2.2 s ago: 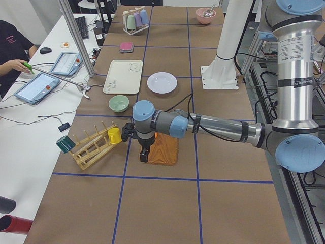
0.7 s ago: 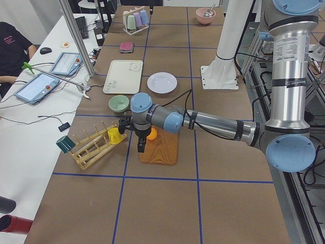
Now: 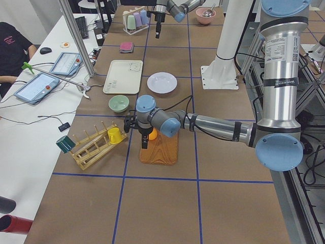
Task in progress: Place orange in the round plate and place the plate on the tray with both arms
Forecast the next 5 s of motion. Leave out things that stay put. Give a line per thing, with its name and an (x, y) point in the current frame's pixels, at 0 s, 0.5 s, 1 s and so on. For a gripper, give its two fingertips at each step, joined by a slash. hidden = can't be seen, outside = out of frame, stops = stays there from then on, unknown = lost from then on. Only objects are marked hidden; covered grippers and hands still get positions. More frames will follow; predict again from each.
orange: (151, 134) (151, 134) (151, 133) (151, 132) (151, 131) (150, 110) (153, 91) (159, 84) (160, 84) stops
robot's left gripper: (145, 147)/(147, 133) (149, 138)/(149, 125) (149, 137)/(149, 125) (150, 139)/(150, 127) (149, 137)/(149, 126) (148, 120)/(147, 111) (153, 95)/(152, 87) (161, 87)/(159, 80) stops
robot's right gripper: (157, 38)/(158, 38) (162, 46)/(163, 46) (165, 51)/(165, 51) (166, 52)/(166, 52) (166, 52)/(166, 52) (163, 55)/(164, 56) (162, 61)/(162, 62) (162, 66)/(163, 67) (164, 69)/(165, 69) (165, 71)/(166, 72) (164, 74)/(165, 74)

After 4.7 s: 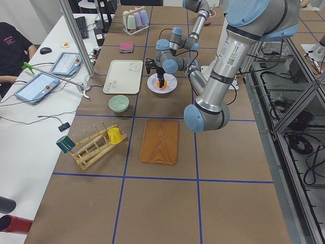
orange: (162, 84) (161, 86) (158, 87) (155, 86) (153, 85) hidden hidden hidden (122, 74) stops
round white plate: (162, 83) (162, 85) (160, 85) (157, 84) (151, 82) (138, 74) (134, 74) (129, 73) (127, 72) stops
robot's left gripper: (161, 88)/(159, 78) (159, 88)/(157, 79) (156, 90)/(155, 80) (152, 92)/(151, 82) (142, 101)/(144, 90) (134, 111)/(139, 101) (133, 113)/(138, 102) (133, 113)/(138, 102) (132, 113)/(137, 102) (130, 117)/(136, 107) (129, 139)/(136, 126)
robot's right gripper: (165, 72)/(166, 72) (164, 74)/(165, 75) (163, 74)/(164, 74) (161, 71)/(161, 71) (155, 65)/(155, 65) (142, 60)/(142, 60) (137, 63)/(137, 63) (135, 63)/(136, 63) (135, 61)/(140, 62) (146, 52)/(148, 46) (139, 25)/(139, 19)

